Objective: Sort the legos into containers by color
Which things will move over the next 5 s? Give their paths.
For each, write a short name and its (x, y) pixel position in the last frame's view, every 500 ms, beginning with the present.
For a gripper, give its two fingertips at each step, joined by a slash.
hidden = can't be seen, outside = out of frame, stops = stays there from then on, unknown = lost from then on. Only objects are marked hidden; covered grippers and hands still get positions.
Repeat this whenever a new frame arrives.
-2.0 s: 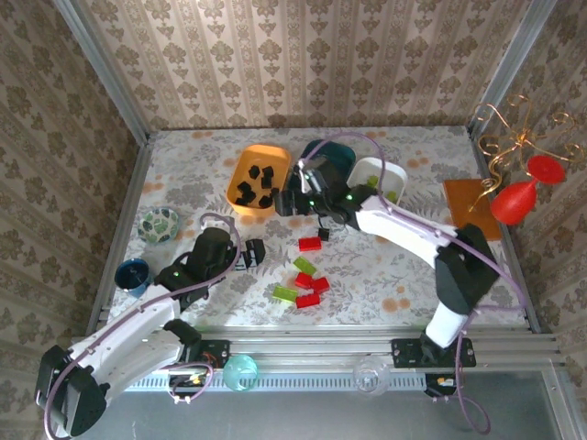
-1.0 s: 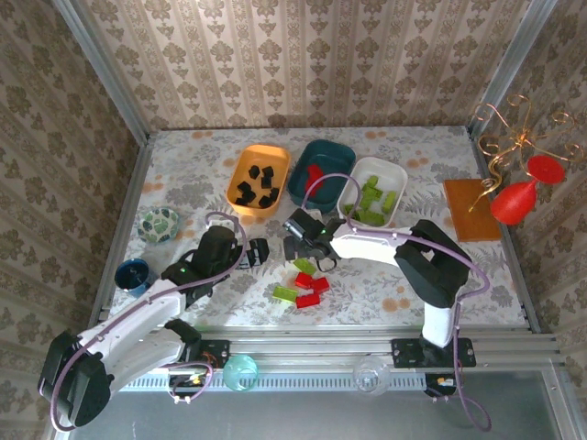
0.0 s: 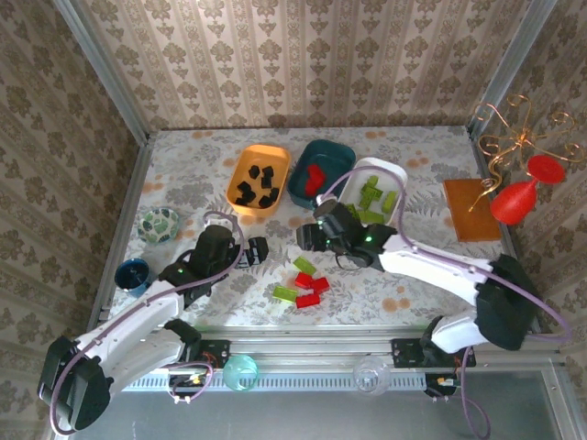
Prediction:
robot's left gripper: (233, 246)/(262, 242) (238, 245)/(268, 244) (251, 250)/(281, 254) (282, 270)/(305, 282) (295, 275)/(314, 285) (282, 270)/(299, 279) (284, 272)/(303, 282) (291, 268)/(306, 277) (286, 272)/(302, 281) (288, 261)/(299, 267) (300, 184)/(312, 187)
robot's right gripper: (303, 233)/(322, 230) (307, 184)/(325, 185) (300, 181)/(327, 183) (319, 202)/(347, 204) (323, 205)/(352, 207) (325, 205)/(354, 208) (325, 206)/(354, 208) (326, 206)/(354, 208) (327, 207)/(355, 209) (336, 205)/(365, 208) (342, 213)/(371, 217)

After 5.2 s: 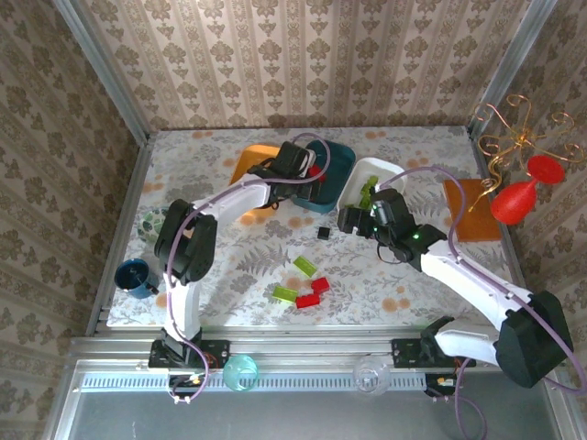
robot's left gripper: (300, 184)/(314, 187) (293, 170)/(320, 175) (251, 220)/(281, 224) (236, 239)/(267, 240) (237, 240)/(267, 241) (241, 242)/(271, 243) (258, 256)/(287, 263) (290, 286)/(307, 302) (305, 294)/(314, 306) (307, 287)/(313, 294) (295, 198)/(302, 201)
robot's right gripper: (344, 216)/(373, 220) (335, 228)/(363, 230) (301, 266)/(324, 256) (301, 273)/(315, 263) (303, 261)/(311, 256) (361, 197)/(370, 198) (354, 187)/(381, 192) (345, 217)/(373, 219) (347, 212)/(374, 214) (348, 211)/(376, 213) (350, 217)/(378, 219)

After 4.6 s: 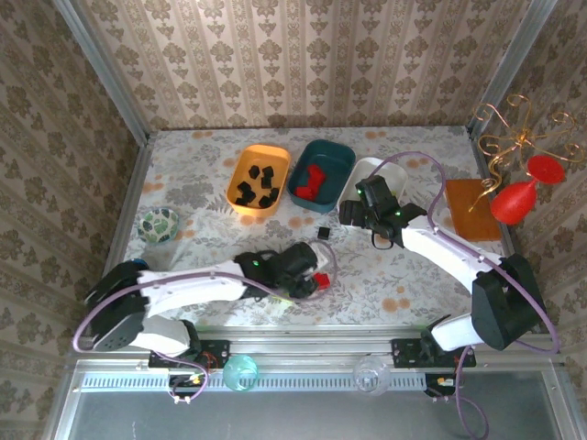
red lego brick: hidden hidden (328, 194) (331, 185) (332, 179) (332, 179) (332, 179) hidden hidden (332, 179) (332, 179)
small red lego brick: (321, 281) (321, 281) (321, 281) (321, 281) hidden hidden hidden hidden hidden (327, 172) (327, 172)
robot's left gripper: (307, 276)/(313, 283) (297, 189)/(305, 192) (313, 175)/(324, 178) (308, 166)/(332, 171) (274, 191)/(302, 196) (247, 229)/(276, 230) (246, 240)/(275, 240) (251, 248)/(280, 251) (255, 259)/(284, 264) (276, 282)/(304, 296) (275, 288)/(297, 301)
robot's right gripper: (348, 211)/(376, 214) (350, 217)/(378, 220) (351, 222)/(379, 224) (339, 229)/(368, 229) (307, 277)/(334, 265) (313, 285)/(325, 279) (308, 235)/(320, 231) (313, 177)/(325, 177) (308, 177)/(333, 177) (317, 202)/(344, 200) (323, 200)/(351, 199)

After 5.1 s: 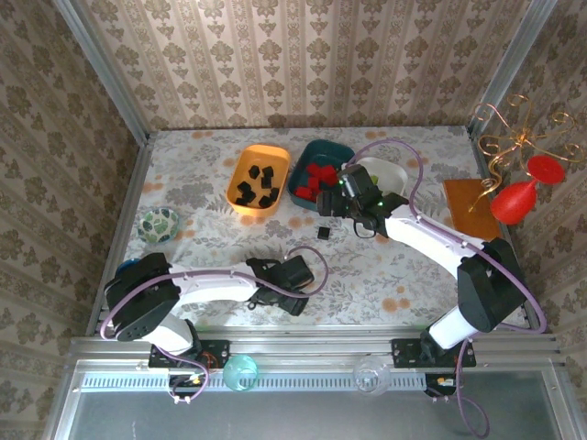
robot's left gripper: (275, 288)/(298, 301) (281, 288)/(300, 300) (284, 257)/(303, 267) (340, 191)/(357, 198) (354, 179)/(377, 186) (310, 171)/(337, 175) (270, 225)/(301, 234) (243, 239)/(274, 245) (239, 242)/(270, 247) (235, 246)/(266, 250) (227, 244)/(260, 247)
robot's right gripper: (325, 201)/(352, 200) (327, 201)/(354, 201) (341, 204)/(369, 206) (361, 202)/(390, 207) (364, 207)/(394, 213) (349, 217)/(378, 221) (316, 231)/(342, 230) (314, 231)/(331, 231) (306, 228)/(316, 228) (256, 181)/(268, 180) (264, 184)/(290, 180)

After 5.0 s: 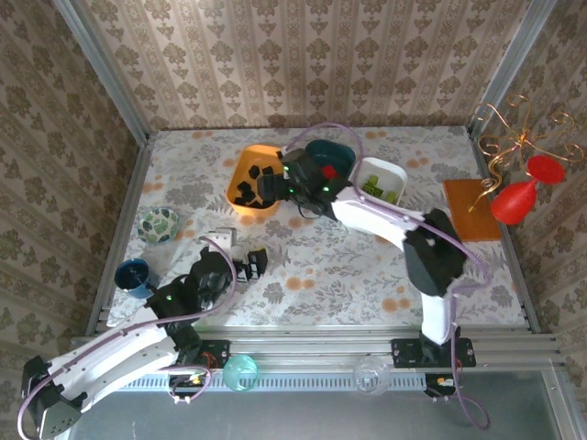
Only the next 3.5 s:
robot's left gripper: (228, 245)/(260, 247) (181, 221)/(215, 213) (165, 209)/(198, 207) (172, 211)/(204, 210) stops
robot's right gripper: (263, 184)/(290, 180) (313, 201)/(346, 199) (367, 187)/(401, 193) (388, 202)/(423, 205) (399, 205)/(433, 208) stops

